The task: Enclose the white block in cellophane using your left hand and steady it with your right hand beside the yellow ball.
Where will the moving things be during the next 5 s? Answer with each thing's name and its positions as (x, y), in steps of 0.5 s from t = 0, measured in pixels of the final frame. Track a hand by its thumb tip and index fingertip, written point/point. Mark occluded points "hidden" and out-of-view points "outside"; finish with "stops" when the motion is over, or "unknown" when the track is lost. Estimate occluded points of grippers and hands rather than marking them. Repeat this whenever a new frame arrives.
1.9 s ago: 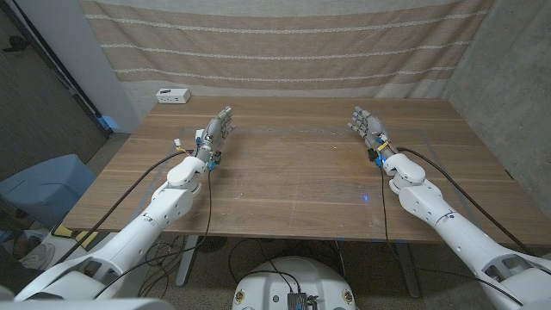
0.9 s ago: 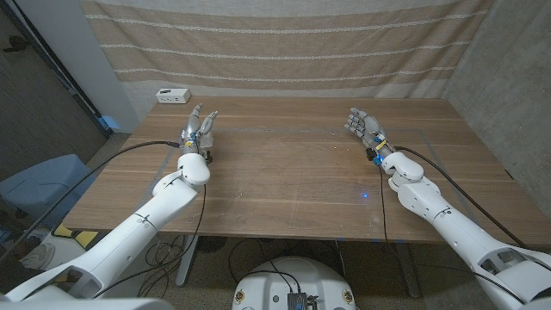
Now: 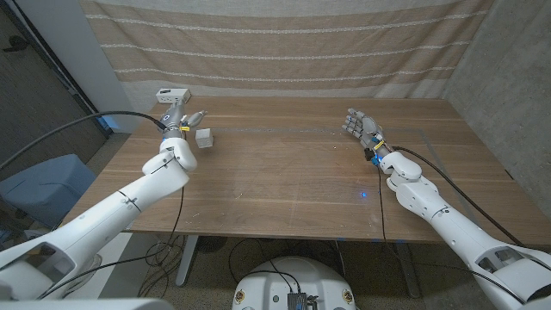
white block: (204, 138) (204, 138) (204, 138) (204, 138) (204, 138) (205, 137) hidden hidden hidden (238, 115) (259, 117)
left robot hand: (207, 112)/(182, 100) (205, 120)/(185, 105) (207, 128)/(187, 112) (210, 134)/(191, 118) (215, 138)/(198, 122) (213, 139)/(201, 125) (211, 137)/(205, 124) (220, 132)/(218, 119) (230, 127)/(234, 115) (241, 121)/(250, 110) (263, 123)/(270, 112)

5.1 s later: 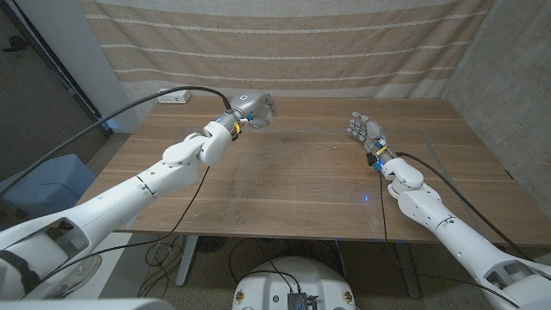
white block: (263, 118) (280, 125) (294, 138) (302, 149) (302, 159) (301, 164) (301, 169) (300, 168) stops
left robot hand: (267, 124)/(275, 113) (283, 131)/(292, 120) (295, 144)/(304, 132) (299, 155)/(310, 144) (298, 165)/(312, 155) (298, 170)/(312, 161) (298, 175)/(312, 166) (297, 173)/(312, 164) (295, 164)/(311, 153) (298, 150)/(308, 135) (286, 133)/(291, 117)
right robot hand: (357, 120)/(353, 113) (359, 121)/(355, 114) (361, 122)/(357, 115) (363, 123)/(359, 116) (364, 124)/(360, 117) (364, 124)/(360, 117) (364, 124)/(360, 117) (364, 124)/(360, 117) (363, 125)/(359, 118) (360, 128)/(356, 119) (355, 135)/(350, 125)

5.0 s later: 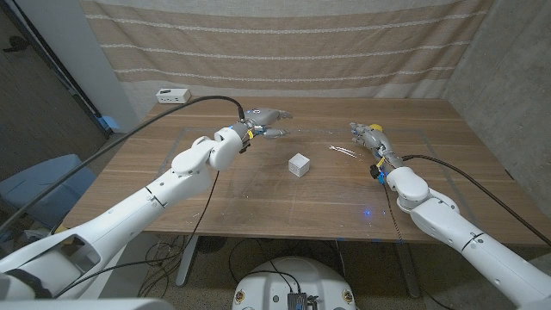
left robot hand: (287, 133)/(292, 117) (273, 130)/(272, 113) (261, 132)/(256, 116) (254, 138)/(248, 125) (248, 145)/(240, 133) (247, 150)/(240, 142) (248, 151)/(245, 148) (252, 156)/(252, 152) (253, 156)/(255, 151) (258, 150)/(261, 144) (273, 148)/(277, 141)
right robot hand: (355, 134)/(350, 125) (354, 141)/(347, 129) (354, 145)/(344, 135) (350, 150)/(344, 143) (347, 152)/(344, 149) (347, 152)/(343, 149) (346, 152)/(343, 149) (344, 152)/(340, 148) stops

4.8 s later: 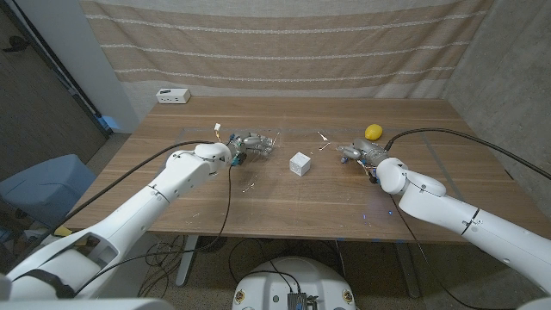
white block: (300, 164) (302, 164) (305, 165) (310, 169) (315, 172) (317, 172) (320, 170) (324, 167) (327, 164) stops
clear cellophane sheet: (302, 175) (307, 174) (312, 173) (317, 173) (324, 173) (329, 172) (333, 170) (335, 168) (337, 166) stops
left robot hand: (269, 149)/(273, 142) (279, 146)/(284, 138) (289, 143)/(295, 134) (298, 142)/(305, 133) (316, 147)/(323, 138) (334, 152)/(342, 145) (339, 157)/(346, 152) (336, 164)/(342, 159) (334, 171)/(338, 165) (336, 173)/(340, 169) (339, 176)/(343, 172)
right robot hand: (342, 153)/(337, 149) (343, 154)/(339, 150) (345, 155)/(341, 151) (346, 155)/(343, 152) (347, 156)/(344, 152) (351, 156)/(348, 152) (356, 153)/(354, 146) (360, 147)/(359, 137) (364, 142)/(365, 127) (380, 129)/(387, 111) (381, 122)/(384, 108)

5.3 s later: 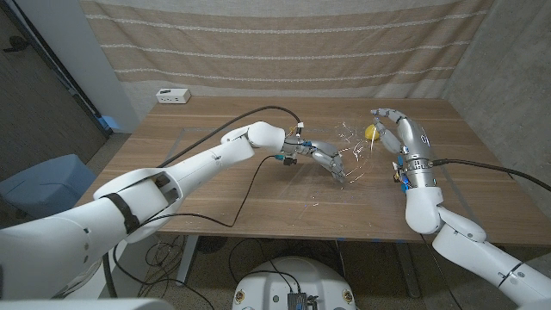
left robot hand: (341, 178)/(344, 174) (342, 179)/(345, 175) (341, 178)/(345, 174) (342, 170)/(347, 167) (337, 157)/(343, 156) (313, 155)/(330, 133) (295, 149)/(320, 120) (288, 161)/(319, 136) (285, 174)/(319, 157) (284, 174)/(314, 161) (282, 174)/(309, 165)
right robot hand: (375, 121)/(372, 112) (356, 134)/(346, 127) (348, 146)/(344, 139) (350, 154)/(348, 151) (354, 159)/(352, 155) (351, 161)/(351, 156) (345, 162)/(349, 158) stops

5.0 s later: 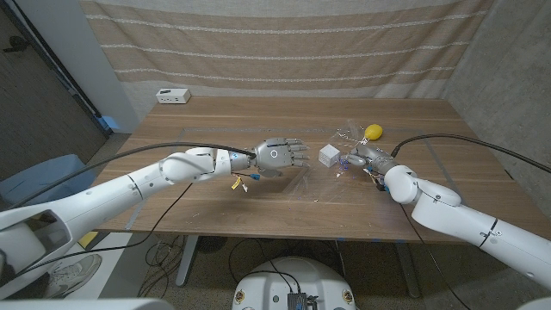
clear cellophane sheet: (336, 161) (337, 160) (338, 159) (340, 157) (342, 152) (343, 147) (348, 144) (351, 145) (351, 152) stops
left robot hand: (282, 174)/(309, 165) (291, 173)/(312, 164) (301, 169)/(310, 160) (309, 161)/(312, 153) (315, 147)/(318, 141) (321, 133)/(325, 129) (330, 128)/(332, 124) (335, 131)/(338, 125) (338, 143)/(343, 134) (338, 148)/(343, 138) (339, 150)/(345, 139)
right robot hand: (346, 158)/(349, 154) (346, 158)/(349, 154) (346, 157)/(349, 153) (346, 157)/(349, 153) (347, 158)/(349, 153) (348, 158)/(350, 153) (348, 159)/(350, 153) (350, 159)/(351, 153) (354, 158)/(352, 151) (373, 149)/(368, 142) (401, 133)/(389, 127)

